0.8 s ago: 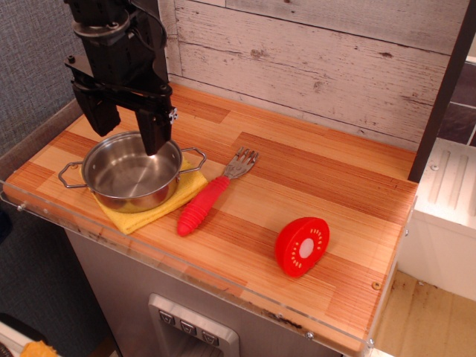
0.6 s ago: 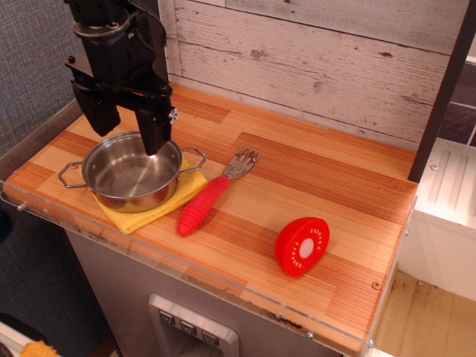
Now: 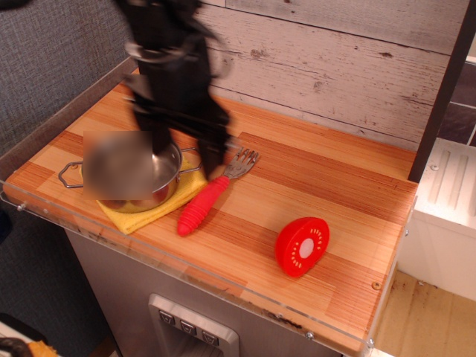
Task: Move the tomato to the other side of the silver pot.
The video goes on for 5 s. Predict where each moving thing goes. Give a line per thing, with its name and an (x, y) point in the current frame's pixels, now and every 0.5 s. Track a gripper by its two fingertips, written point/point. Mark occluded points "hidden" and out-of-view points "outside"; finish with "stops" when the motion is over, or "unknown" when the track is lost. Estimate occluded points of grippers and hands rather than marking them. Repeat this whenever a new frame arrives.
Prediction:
red toy tomato half: (301, 246) (301, 246) (301, 246) (301, 247) (295, 205) (194, 112) (118, 87) (68, 90) (74, 100) (71, 89) (89, 100)
black robot gripper: (160, 150)/(211, 175) (258, 178)/(309, 215) (268, 204)/(316, 240) (275, 238)/(314, 267) (271, 203)/(308, 224) (173, 117)/(209, 131) (98, 94)/(128, 105) (49, 97)/(76, 107) (54, 106)/(81, 115) (52, 95)/(79, 105) (71, 107)/(97, 117)

